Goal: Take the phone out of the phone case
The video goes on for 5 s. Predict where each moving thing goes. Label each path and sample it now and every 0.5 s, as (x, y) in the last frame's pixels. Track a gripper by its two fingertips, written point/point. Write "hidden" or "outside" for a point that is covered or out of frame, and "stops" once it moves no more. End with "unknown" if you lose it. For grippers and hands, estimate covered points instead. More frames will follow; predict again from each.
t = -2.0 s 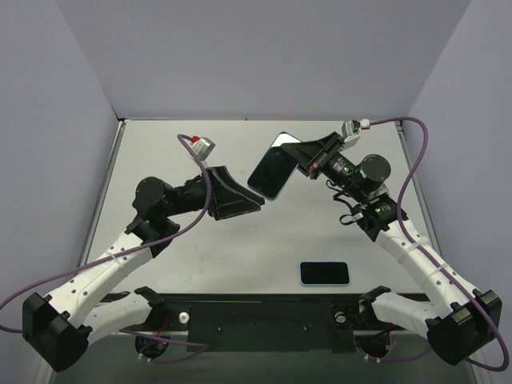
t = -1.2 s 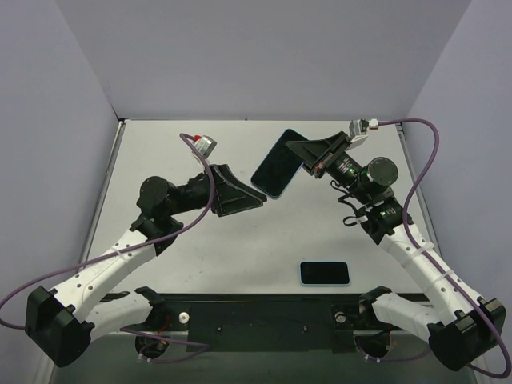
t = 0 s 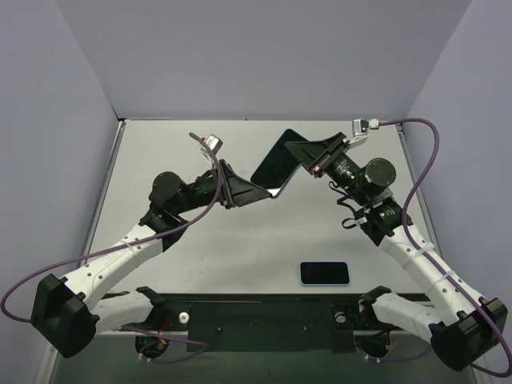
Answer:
black phone: (279, 163) (277, 167) (271, 175) (271, 180) (271, 176) (267, 165) (264, 162) (261, 162) (243, 159) (209, 174) (208, 184)
light blue phone case: (279, 163) (277, 167) (271, 175) (271, 180) (271, 176) (268, 165) (265, 162) (265, 162) (317, 165) (340, 174) (346, 182)
robot's left gripper: (269, 192)/(268, 191) (268, 186)/(267, 184) (265, 179)/(264, 179) (271, 188)/(270, 188) (268, 179)/(267, 179) (263, 170)/(263, 170) (261, 170)/(261, 169) (260, 169)/(259, 168) (245, 167)/(244, 166) (219, 183)/(220, 182) (216, 184)/(217, 183)
robot's right gripper: (286, 145)/(286, 146) (279, 153)/(280, 153) (274, 156)/(275, 157) (273, 161)/(274, 161) (269, 188)/(274, 187) (272, 197)/(275, 195) (266, 197)/(270, 196) (269, 192)/(270, 192) (315, 186)/(318, 188) (341, 197)/(345, 198) (348, 205)/(352, 207)

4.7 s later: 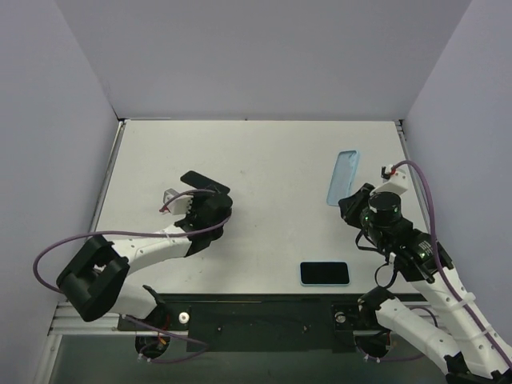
black phone: (205, 183) (210, 185) (215, 186) (218, 185) (219, 185) stops
light blue phone case: (343, 178) (349, 185) (354, 192) (354, 195) (354, 197) (355, 198) (352, 199) (340, 199) (336, 193) (338, 183) (335, 175)
robot's left gripper: (211, 187)/(211, 186) (217, 199)/(218, 198) (220, 190)/(220, 189) (223, 189)/(224, 181) (225, 192)/(226, 175) (228, 195)/(229, 174) (234, 202)/(236, 180) (234, 194)/(242, 171) (205, 192)/(222, 180) (198, 194)/(218, 187) (189, 196)/(210, 190)
robot's right gripper: (343, 202)/(346, 203) (356, 211)/(360, 212) (358, 219)/(361, 220) (356, 220)/(359, 221) (355, 221)/(359, 222) (356, 223)/(359, 224) (355, 225)/(359, 226) (344, 221)/(348, 222) (333, 215)/(337, 215) (330, 195)/(331, 198) (319, 184)/(319, 187)

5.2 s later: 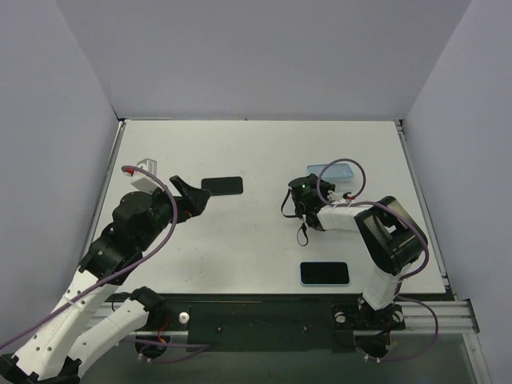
light blue phone case: (330, 172) (327, 182) stops
black phone with pale blue case: (325, 273) (325, 273) (325, 273) (325, 273) (325, 273) (325, 273) (326, 273) (326, 273) (327, 273) (326, 273) (293, 259)
robot's left gripper: (187, 198)/(209, 191) (185, 198)/(206, 191) (211, 208)/(231, 202) (277, 238)/(294, 251) (316, 255)/(318, 279) (321, 262)/(322, 285) (322, 262)/(325, 285) (325, 263)/(328, 285) (328, 262)/(333, 286) (327, 261)/(331, 285) (290, 242)/(299, 263)
robot's right gripper: (315, 175)/(314, 179) (308, 172)/(309, 195) (319, 205)/(345, 219) (372, 213)/(398, 230) (420, 231)/(441, 246) (422, 233)/(444, 248) (418, 232)/(439, 247) (416, 232)/(438, 247) (414, 232)/(436, 246) (412, 231)/(434, 246) (398, 224)/(421, 239)

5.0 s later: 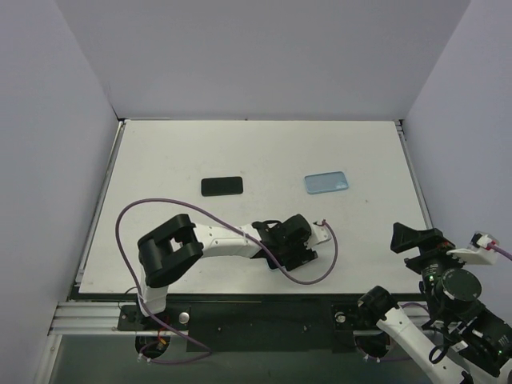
black phone with pale blue case: (291, 258) (259, 236) (228, 201) (233, 205) (234, 209) (247, 208) (268, 207) (272, 207) (267, 206) (265, 209) (256, 215)
robot's left gripper: (288, 241)/(297, 262) (251, 221)/(270, 236) (215, 198)/(237, 192) (222, 206)/(238, 194) (227, 210)/(241, 197) (228, 208)/(241, 196) (233, 193)/(242, 189) (255, 193)/(256, 197) (266, 195)/(264, 197) (270, 192)/(268, 194) (264, 195)/(263, 196)
robot's right gripper: (397, 224)/(420, 239) (361, 213)/(388, 227) (303, 216)/(327, 220) (245, 230)/(265, 222) (239, 226)/(254, 220) (239, 220)/(243, 219) (266, 221)/(268, 221) (273, 221)/(274, 220) (268, 221)/(268, 220) (266, 225)/(266, 224) (262, 231)/(268, 223)

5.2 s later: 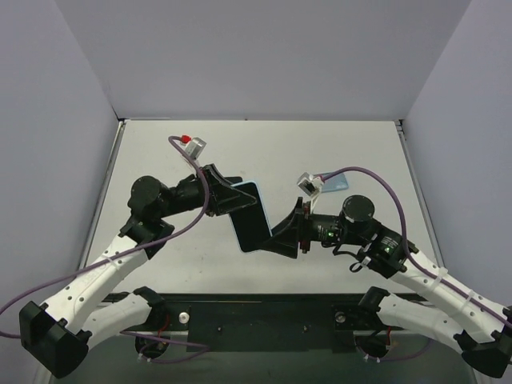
black phone with pale blue case: (250, 216) (250, 225) (249, 226) (251, 229) (255, 227) (248, 208) (245, 200) (245, 197) stops
robot's left gripper: (257, 197)/(257, 198) (260, 206)/(259, 207) (261, 210)/(259, 210) (263, 216)/(261, 216) (277, 214)/(276, 213) (255, 184)/(255, 184) (242, 173)/(241, 173) (244, 173)/(242, 172) (244, 173)/(242, 172) (247, 172)/(244, 171) (250, 173)/(247, 171)
robot's right gripper: (262, 245)/(265, 236) (263, 259)/(263, 256) (262, 264)/(263, 258) (261, 269)/(261, 262) (268, 239)/(269, 236) (278, 245)/(289, 234) (248, 233)/(256, 225) (243, 229)/(247, 225) (245, 226)/(246, 225) (240, 231)/(242, 226) (241, 230)/(243, 225)

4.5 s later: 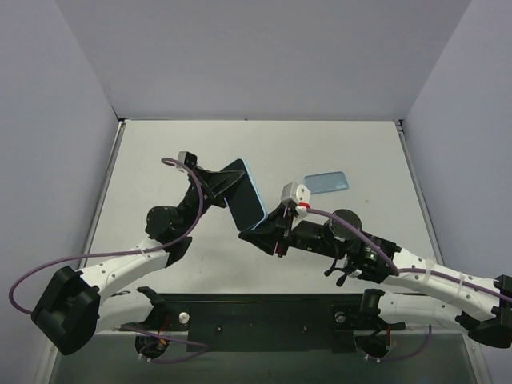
black phone with pale blue case: (243, 195) (247, 193) (242, 203) (238, 211) (240, 212) (240, 210) (228, 217) (221, 223) (227, 205) (224, 195) (217, 198)
robot's left gripper: (248, 173)/(245, 171) (251, 172)/(248, 171) (249, 184)/(248, 184) (252, 189)/(251, 190) (253, 190)/(253, 190) (256, 194)/(254, 195) (237, 196)/(233, 198) (240, 210)/(235, 210) (243, 178)/(242, 177) (229, 169)/(229, 168) (219, 176)/(218, 175)
robot's right gripper: (240, 232)/(242, 227) (241, 229)/(243, 224) (260, 256)/(270, 237) (259, 255)/(263, 239) (250, 246)/(252, 240) (248, 251)/(249, 245) (230, 252)/(231, 242) (231, 250)/(231, 241) (258, 235)/(281, 209) (249, 238)/(258, 233) (243, 214)/(245, 214)

